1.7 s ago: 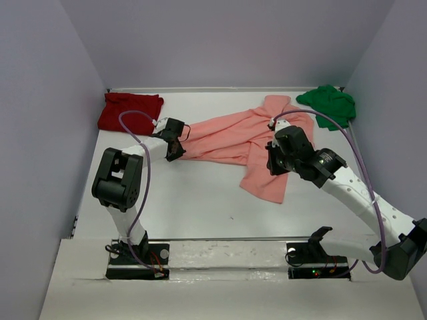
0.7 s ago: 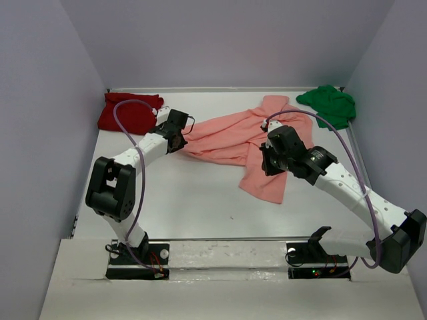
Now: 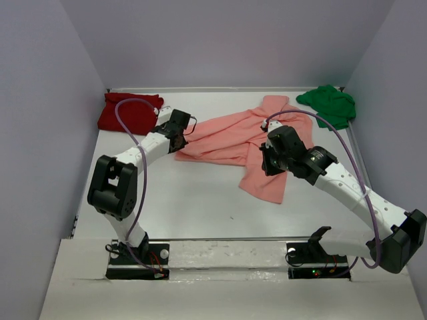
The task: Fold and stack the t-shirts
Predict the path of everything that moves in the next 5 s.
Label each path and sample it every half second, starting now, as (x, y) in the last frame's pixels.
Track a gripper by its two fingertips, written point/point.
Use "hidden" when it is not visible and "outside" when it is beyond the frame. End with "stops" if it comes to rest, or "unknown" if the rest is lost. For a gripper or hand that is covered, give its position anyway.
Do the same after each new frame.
robot's left gripper: (176, 146)/(176, 146) (175, 121)/(189, 115) (165, 150)/(183, 140) (168, 161)/(180, 152) (172, 163)/(182, 154) (172, 161)/(179, 154) (174, 157)/(178, 154) (178, 157)/(181, 155) (179, 158)/(179, 158) (175, 156)/(175, 156) (175, 157)/(175, 157)
robot's right gripper: (263, 166)/(263, 166) (263, 166)/(263, 166) (263, 166)/(263, 166) (261, 167)/(261, 167) (264, 166)/(264, 166) (264, 165)/(264, 165) (264, 165)/(264, 165) (264, 165)/(264, 165) (266, 164)/(266, 164) (274, 186)/(280, 186) (279, 203)/(284, 205)

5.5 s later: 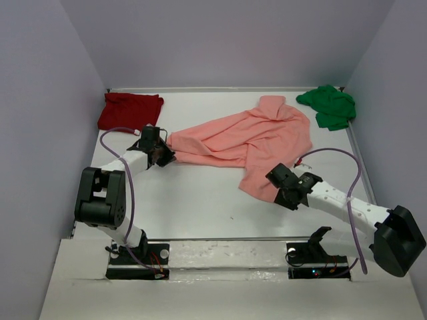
pink t-shirt: (254, 143) (254, 143) (254, 143) (254, 143) (251, 137) (237, 131) (247, 120) (248, 122) (252, 103) (251, 87) (238, 122)
robot's left gripper: (175, 158)/(175, 158) (175, 158)/(175, 158) (176, 156)/(176, 156) (176, 156)/(176, 156) (179, 150)/(179, 150) (158, 124)/(158, 124) (123, 92)/(123, 92) (108, 49)/(108, 49) (144, 52)/(144, 52) (78, 64)/(78, 64) (119, 33)/(119, 33)
robot's right gripper: (280, 202)/(285, 204) (281, 200)/(284, 202) (278, 203)/(280, 204) (278, 202)/(278, 202) (286, 143)/(286, 143) (339, 84)/(339, 84) (411, 42)/(411, 42) (393, 3)/(393, 3) (339, 7)/(339, 7) outside outside

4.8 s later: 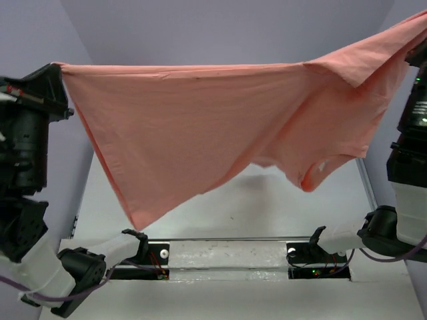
pink t-shirt: (228, 122) (250, 122) (199, 78) (230, 148) (237, 132) (241, 71) (255, 105) (256, 130) (247, 147) (240, 137) (239, 136)
robot's left gripper: (64, 58)/(64, 58) (147, 58)/(147, 58) (116, 43)/(116, 43) (95, 67)/(95, 67) (129, 43)/(129, 43) (119, 43)/(119, 43) (119, 52)/(119, 52) (108, 60)/(108, 60) (154, 90)/(154, 90) (164, 98)/(164, 98) (168, 98)/(168, 98)
robot's right gripper: outside outside (311, 31)/(311, 31) (410, 17)/(410, 17) outside (349, 5)/(349, 5) (377, 14)/(377, 14) (393, 13)/(393, 13) (323, 32)/(323, 32) (295, 77)/(295, 77) (295, 78)/(295, 78)

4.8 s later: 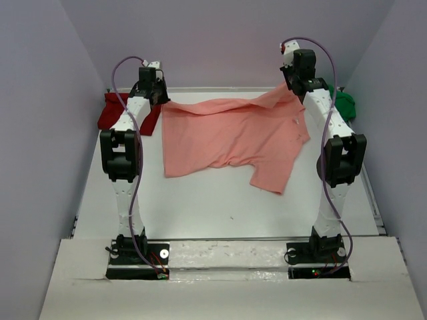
pink t-shirt: (240, 136) (239, 137) (238, 137) (239, 138) (240, 130) (243, 117) (241, 125) (235, 153) (243, 145) (242, 131) (242, 131)
robot's left gripper: (167, 99)/(167, 99) (169, 98)/(169, 98) (167, 105)/(167, 105) (165, 109)/(165, 109) (165, 108)/(165, 108) (138, 47)/(138, 47) (96, 67)/(96, 67) (147, 73)/(147, 73) (158, 102)/(158, 102) (147, 95)/(165, 91) (172, 92)/(189, 89)
robot's right gripper: (295, 78)/(295, 78) (294, 84)/(294, 84) (296, 97)/(296, 97) (310, 97)/(310, 97) (321, 90)/(321, 90) (353, 37)/(353, 37) (415, 28)/(415, 28) (318, 36)/(318, 36) (305, 68)/(305, 68) (295, 79)/(316, 74) (323, 91)/(332, 93)

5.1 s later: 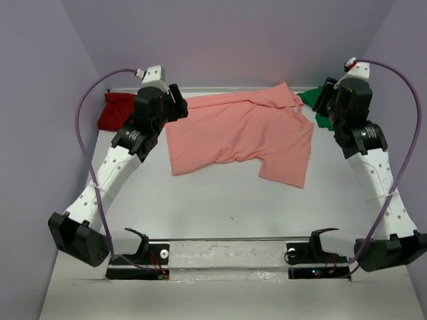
robot's left gripper: (171, 105)/(186, 102) (178, 162)/(188, 159) (176, 174)/(186, 170) (167, 173)/(176, 168) (169, 171)/(177, 168) (173, 171)/(178, 169) (175, 168)/(175, 168) (165, 158)/(165, 158) (168, 153)/(168, 153) (158, 160)/(172, 152) (161, 165)/(172, 158)
robot's right gripper: (316, 97)/(325, 99) (296, 132)/(306, 133) (298, 133)/(309, 134) (298, 133)/(309, 134) (297, 133)/(307, 134) (295, 134)/(305, 134) (294, 134)/(304, 135) (291, 135)/(302, 135) (291, 135)/(301, 136) stops

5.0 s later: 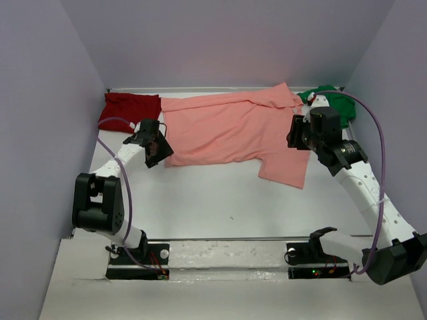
robot's left gripper: (158, 162)/(170, 154) (165, 167)/(175, 160) (161, 166)/(169, 160) (164, 166)/(171, 160) (170, 163)/(170, 163) (170, 162)/(170, 162) (172, 160)/(172, 160) stops
robot's right gripper: (288, 136)/(298, 136) (288, 136)/(298, 136) (288, 136)/(298, 136) (287, 137)/(297, 137) (290, 139)/(299, 139) (291, 172)/(298, 175) (292, 186)/(300, 190) (299, 183)/(306, 188) (295, 183)/(302, 189) (298, 183)/(304, 188) (301, 186)/(301, 186)

